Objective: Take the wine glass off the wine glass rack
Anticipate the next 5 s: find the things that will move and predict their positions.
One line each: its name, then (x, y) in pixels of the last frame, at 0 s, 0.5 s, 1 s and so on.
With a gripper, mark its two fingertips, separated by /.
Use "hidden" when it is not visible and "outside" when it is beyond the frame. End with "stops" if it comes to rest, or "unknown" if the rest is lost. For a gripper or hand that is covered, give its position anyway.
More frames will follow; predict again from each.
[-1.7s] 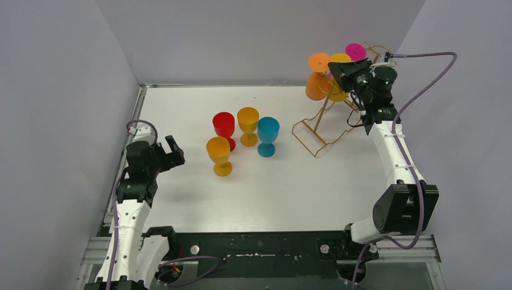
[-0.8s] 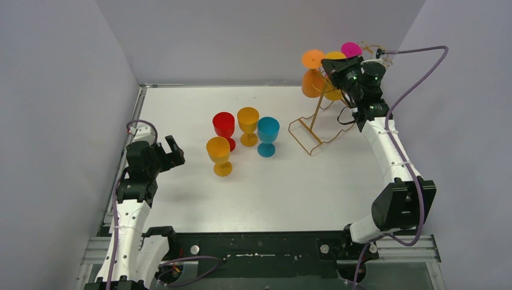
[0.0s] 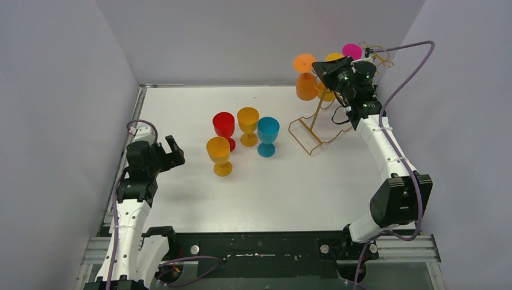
orange wine glass: (306, 82) (297, 80) (283, 98) (269, 119) (260, 135) (254, 148) (248, 155) (244, 157) (245, 160) (246, 163) (247, 167)
robot's left gripper: (160, 158)/(182, 151) (159, 157)/(181, 151) (161, 155)/(183, 148) (192, 136)/(206, 139) (221, 155)/(226, 162) (236, 169)/(239, 173) (247, 175)/(247, 175) (246, 176)/(246, 176) (248, 178)/(249, 181) (248, 183)/(248, 183) (245, 194)/(245, 194)
robot's right gripper: (314, 64)/(314, 64) (304, 64)/(304, 64) (293, 74)/(293, 74) (279, 113)/(280, 113) (258, 148)/(258, 148) (256, 156)/(256, 156) (254, 162)/(254, 162) (254, 171)/(254, 170) (252, 177)/(252, 177) (253, 178)/(253, 177) (261, 155)/(270, 140)

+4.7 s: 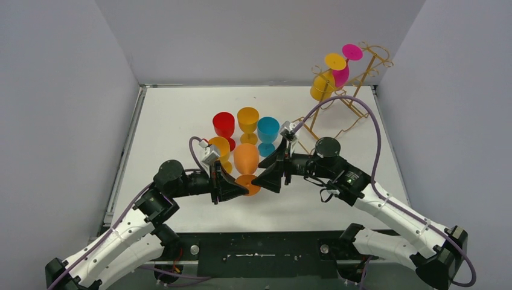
orange wine glass: (246, 164) (248, 169) (250, 174) (251, 178) (250, 180) (250, 180) (252, 181) (252, 177) (255, 169) (254, 162) (253, 157)
robot's left gripper: (249, 190)/(249, 190) (244, 205)/(244, 205) (242, 210)/(242, 210) (243, 212)/(243, 212) (241, 213)/(241, 213) (241, 213)/(241, 213) (242, 211)/(242, 211) (241, 204)/(240, 214) (236, 183)/(240, 211) (188, 147)/(212, 154) (155, 153)/(178, 147)
robot's right gripper: (252, 180)/(258, 166) (264, 147)/(273, 136) (257, 152)/(260, 145) (251, 158)/(252, 154) (252, 160)/(255, 155) (247, 169)/(249, 166) (251, 167)/(251, 167) (251, 168)/(251, 168) (261, 163)/(261, 163) (252, 163)/(252, 163) (241, 155)/(241, 155)

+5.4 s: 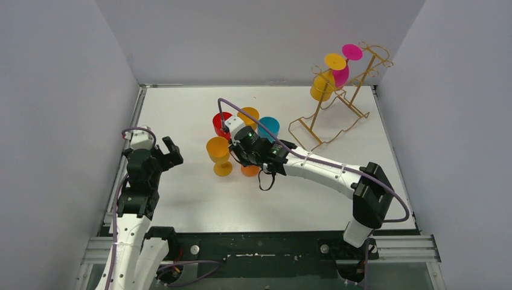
robot's right gripper: (240, 154)/(240, 154) (237, 149)/(238, 149) (233, 146)/(236, 144) (232, 139)/(237, 136) (266, 90)/(280, 86) (329, 58)/(341, 63) (338, 61)/(346, 67) stops

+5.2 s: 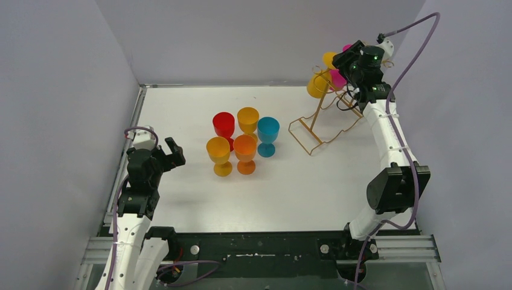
yellow wine glass: (322, 79) (334, 79) (340, 79) (338, 80) (336, 79) (334, 76) (333, 74) (332, 74) (324, 73) (309, 68) (288, 62)
robot's right gripper: (336, 57)/(342, 64) (337, 61)/(339, 63) (339, 61)/(340, 61) (337, 62)/(338, 62) (340, 61)/(341, 61) (338, 58)/(338, 58) (336, 54)/(336, 54) (334, 55)/(334, 55) (324, 55)/(324, 55) (308, 56)/(308, 56) (287, 51)/(287, 51)

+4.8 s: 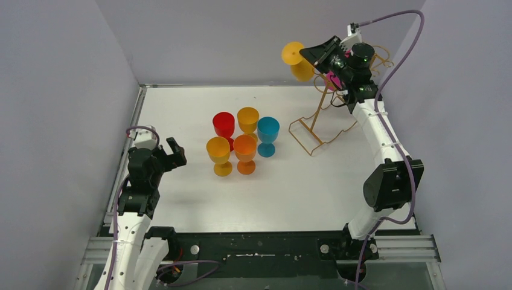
yellow wine glass: (300, 64) (280, 68) (271, 92) (266, 130) (261, 153) (258, 164) (259, 170) (260, 174) stops
robot's left gripper: (159, 154)/(182, 148) (159, 154)/(182, 149) (170, 151)/(192, 149) (207, 141)/(218, 151) (245, 177)/(248, 189) (253, 182)/(255, 187) (259, 191)/(259, 192) (262, 197)/(262, 197) stops
robot's right gripper: (300, 51)/(300, 51) (275, 74)/(275, 74) (261, 116)/(261, 116) (260, 152)/(261, 152) (262, 161)/(263, 161) (260, 174)/(260, 174) (262, 179)/(262, 179) (262, 186)/(263, 185) (264, 188)/(264, 188) (263, 187)/(263, 187) (261, 191)/(262, 189)

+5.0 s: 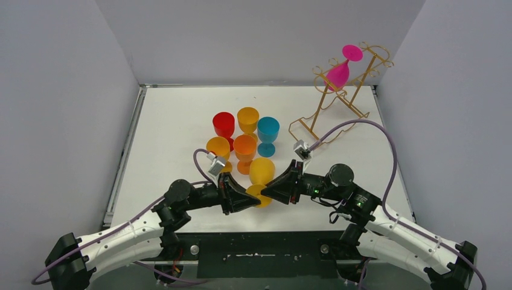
yellow wine glass: (262, 177) (257, 176) (259, 187) (260, 192) (261, 197) (262, 199) (263, 198) (262, 190) (269, 178) (269, 169) (269, 160)
robot's left gripper: (261, 201)/(261, 201) (255, 208)/(255, 208) (251, 222)/(251, 222) (248, 230)/(248, 230) (247, 231)/(247, 231) (246, 232)/(246, 232) (247, 226)/(246, 229) (245, 199)/(245, 228) (234, 185)/(242, 212) (190, 160)/(212, 171) (165, 162)/(191, 160)
robot's right gripper: (261, 191)/(261, 189) (263, 172)/(273, 159) (272, 159)/(279, 153) (269, 175)/(269, 169) (265, 184)/(265, 181) (266, 186)/(266, 186) (267, 187)/(267, 187) (267, 185)/(267, 185) (270, 175)/(270, 175) (263, 175)/(264, 175) (267, 153)/(267, 153)

